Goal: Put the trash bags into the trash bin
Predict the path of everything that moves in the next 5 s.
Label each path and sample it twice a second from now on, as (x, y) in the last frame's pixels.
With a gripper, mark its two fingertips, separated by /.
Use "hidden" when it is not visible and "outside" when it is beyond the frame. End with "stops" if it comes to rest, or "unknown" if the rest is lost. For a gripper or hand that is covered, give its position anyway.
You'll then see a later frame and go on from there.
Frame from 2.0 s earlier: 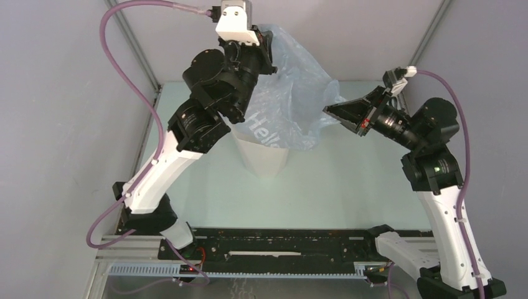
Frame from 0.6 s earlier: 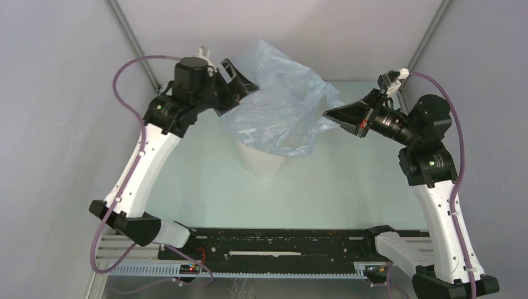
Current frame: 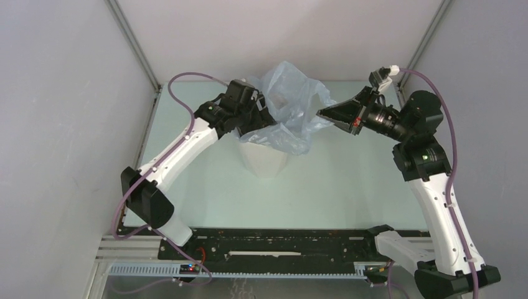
translucent blue trash bag: (282, 111) (274, 117) (272, 115) (270, 114) (269, 112) (271, 112) (273, 115) (274, 118) (271, 118) (270, 116) (268, 115)
robot's left gripper: (258, 131)/(277, 122) (259, 137)/(272, 132) (258, 145)/(272, 140) (242, 122)/(265, 118) (202, 111)/(227, 102) (228, 108)/(237, 105) (253, 133)/(253, 133) (239, 115)/(256, 113) (233, 108)/(250, 105) (254, 118)/(259, 117) (229, 78)/(229, 78)
robot's right gripper: (318, 112)/(318, 112) (299, 114)/(299, 114) (291, 102)/(291, 102) (307, 112)/(307, 112) (312, 114)/(312, 114) (312, 112)/(312, 112) (301, 112)/(301, 112) (300, 113)/(300, 113) stops

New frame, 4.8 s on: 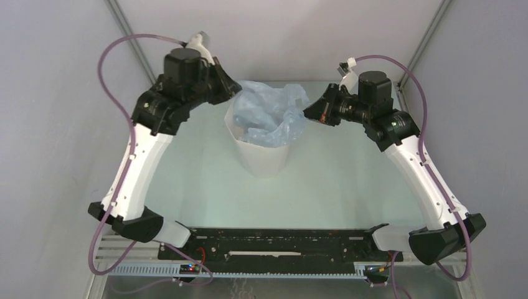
translucent blue trash bag: (269, 114) (265, 116) (266, 117) (258, 116) stops
robot's left gripper: (240, 87)/(240, 87) (225, 90)/(241, 75) (237, 134)/(256, 126) (223, 116)/(223, 116) (213, 111)/(213, 111) (200, 118)/(200, 118) (190, 129)/(208, 118) (193, 144)/(206, 121) (223, 140)/(222, 113) (215, 124)/(215, 110) (210, 128)/(210, 128)
robot's right gripper: (300, 114)/(300, 114) (297, 117)/(297, 117) (295, 110)/(295, 110) (270, 100)/(270, 100) (287, 109)/(287, 109) (302, 117)/(302, 117) (301, 116)/(310, 123) (306, 113)/(318, 130) (294, 104)/(301, 122) (294, 108)/(295, 111) (315, 137)/(315, 137)

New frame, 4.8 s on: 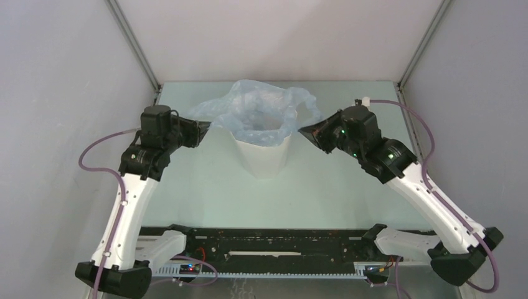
translucent blue trash bag: (258, 112) (259, 118) (259, 123) (260, 127) (259, 127) (259, 127) stops
robot's left gripper: (209, 123)/(209, 123) (217, 137)/(217, 137) (214, 148)/(214, 148) (204, 161)/(218, 149) (189, 140)/(207, 125) (195, 118)/(215, 111) (210, 114)/(214, 112) (219, 116)/(219, 116) (201, 115)/(216, 106) (209, 114)/(221, 110) (220, 125)/(224, 124)
robot's right gripper: (302, 129)/(302, 129) (308, 148)/(308, 148) (316, 150)/(317, 150) (311, 154)/(324, 157) (312, 137)/(327, 132) (297, 115)/(310, 112) (298, 112)/(300, 112) (298, 104)/(298, 104) (298, 104)/(298, 104) (298, 98)/(302, 101) (297, 99)/(301, 102)

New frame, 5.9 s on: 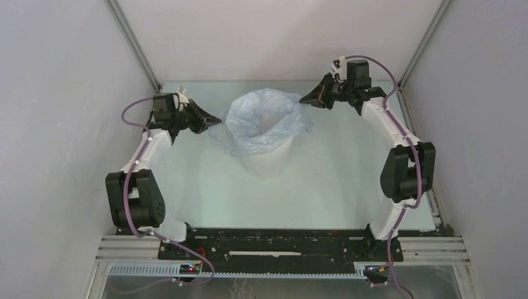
robot's left gripper: (220, 121)/(220, 121) (223, 121)/(223, 121) (216, 135)/(220, 132) (199, 134)/(214, 119) (224, 163)/(232, 143) (229, 157)/(231, 153) (230, 161)/(230, 161) (231, 158)/(231, 158) (231, 157)/(231, 157) (230, 159)/(230, 159) (225, 162)/(225, 162)
robot's right gripper: (302, 100)/(302, 100) (301, 106)/(301, 106) (303, 113)/(306, 116) (320, 114)/(333, 125) (311, 130)/(319, 145) (308, 137)/(310, 142) (311, 142)/(316, 151) (304, 154)/(317, 151) (296, 146)/(304, 142) (296, 151)/(296, 151) (297, 159)/(297, 159)

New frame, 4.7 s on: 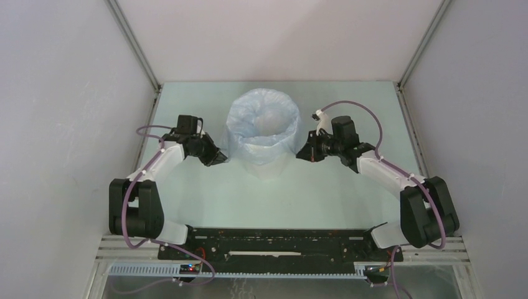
robot's left gripper: (228, 160)/(228, 160) (221, 164)/(221, 164) (196, 155)/(212, 142) (231, 93)/(253, 89) (257, 124)/(277, 127) (259, 135)/(280, 138) (257, 143)/(278, 146) (255, 126)/(278, 129) (254, 129)/(275, 131) (267, 137)/(288, 131) (259, 116)/(278, 113)
robot's right gripper: (297, 155)/(297, 155) (297, 162)/(298, 162) (304, 158)/(311, 158) (317, 159)/(330, 159) (325, 164)/(339, 165) (321, 167)/(335, 167) (321, 167)/(335, 168) (320, 167)/(334, 168) (317, 164)/(331, 166) (315, 161)/(328, 163) (314, 161)/(326, 163)

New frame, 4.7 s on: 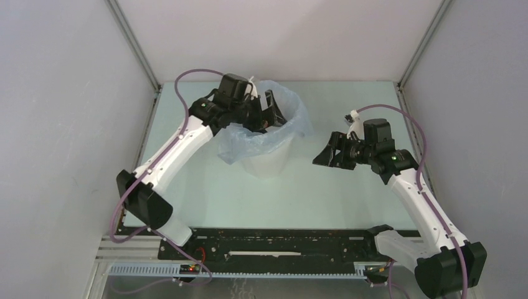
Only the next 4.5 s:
robot's left gripper: (269, 134)/(288, 125) (262, 116)/(280, 112) (260, 128)/(278, 122) (261, 120)/(280, 117) (263, 111)/(275, 101) (225, 97)/(242, 89) (225, 119)/(237, 114) (222, 127)/(239, 121) (201, 119)/(225, 109) (215, 168)/(225, 149)
robot's right gripper: (314, 161)/(327, 163) (314, 160)/(326, 162) (312, 133)/(323, 137) (295, 110)/(308, 114) (290, 129)/(307, 129) (291, 127)/(311, 126) (293, 114)/(306, 114) (288, 121)/(301, 123) (294, 114)/(313, 115) (331, 132)/(352, 132)

